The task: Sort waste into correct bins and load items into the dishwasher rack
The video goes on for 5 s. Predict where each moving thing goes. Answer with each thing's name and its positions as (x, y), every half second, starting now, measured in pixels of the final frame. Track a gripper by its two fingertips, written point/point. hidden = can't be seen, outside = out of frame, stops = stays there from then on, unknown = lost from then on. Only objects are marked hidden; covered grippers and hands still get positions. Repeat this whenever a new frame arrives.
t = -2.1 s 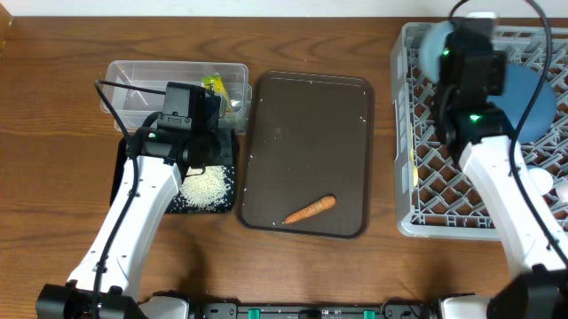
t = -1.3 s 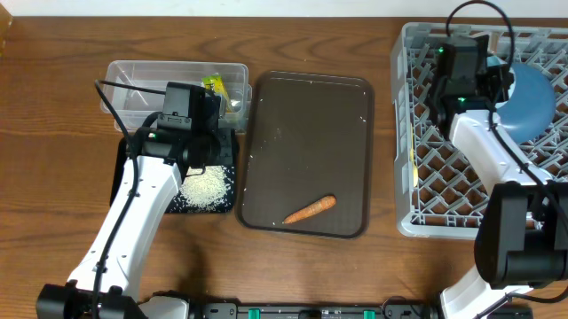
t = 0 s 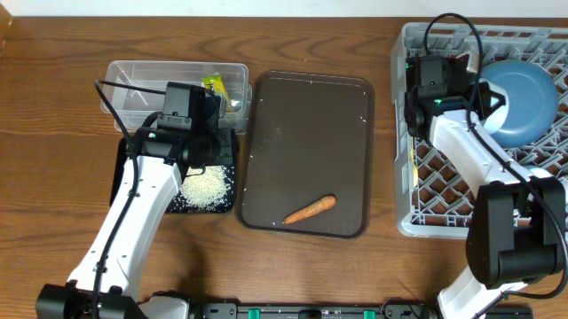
small light blue bowl: (487, 106) (472, 110) (453, 124) hidden (450, 127) stops
robot's left gripper: (222, 146)/(239, 146) (222, 147)/(239, 147) (222, 148)/(239, 148) (221, 149)/(241, 149) (275, 168)/(297, 187) (310, 206)/(322, 232) (315, 193)/(326, 217) (312, 197)/(323, 220) (312, 205)/(318, 217) (310, 202)/(320, 220) (310, 206)/(314, 212)
robot's right gripper: (501, 100)/(501, 100) (475, 103)/(482, 100) (432, 120)/(459, 111) (417, 108)/(460, 104) (411, 124)/(453, 123) stops

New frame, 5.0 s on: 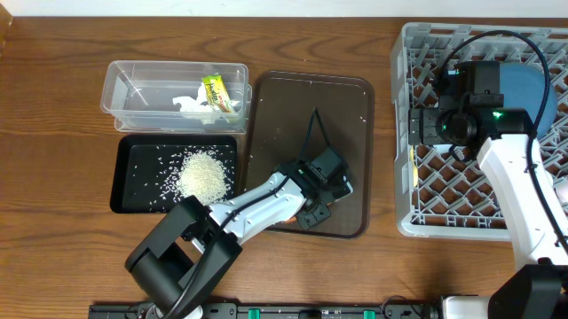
orange carrot: (309, 209) hidden (169, 159) (167, 169) (169, 178) (170, 180) (169, 181) (169, 181) hidden hidden hidden
robot's left gripper: (311, 207)/(315, 213) (275, 163)/(281, 167) (176, 151)/(183, 150) (164, 169)/(171, 166) (170, 178)/(176, 176) (164, 183)/(181, 176) (197, 155)/(224, 155) (195, 174)/(223, 173) (204, 171)/(238, 180) (192, 165)/(234, 174) (191, 165)/(236, 175)
robot's right gripper: (410, 125)/(452, 124) (410, 125)/(452, 124) (410, 125)/(453, 124) (410, 125)/(453, 124) (410, 125)/(453, 124) (402, 125)/(446, 123) (403, 113)/(444, 113) (459, 137)/(497, 151) (462, 152)/(508, 166) (458, 172)/(504, 188) (457, 174)/(503, 190)

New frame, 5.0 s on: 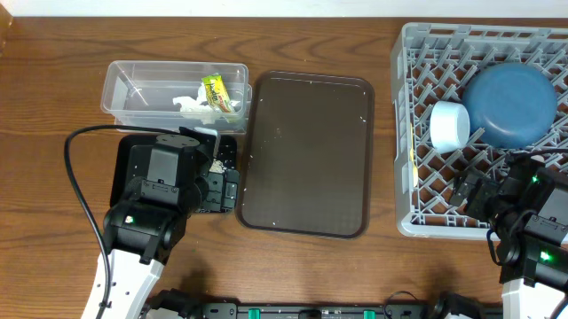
robot's left gripper: (191, 165)/(236, 175) (191, 165)/(237, 175) (191, 165)/(237, 175) (191, 165)/(237, 175) (191, 165)/(237, 175) (191, 165)/(237, 175) (191, 165)/(237, 175) (191, 165)/(237, 175) (190, 168)/(236, 178) (172, 172)/(219, 178) (172, 177)/(218, 183)
robot's right gripper: (457, 174)/(503, 190) (457, 174)/(503, 190) (458, 173)/(507, 187) (445, 161)/(499, 164) (429, 170)/(481, 169) (422, 180)/(471, 180) stops

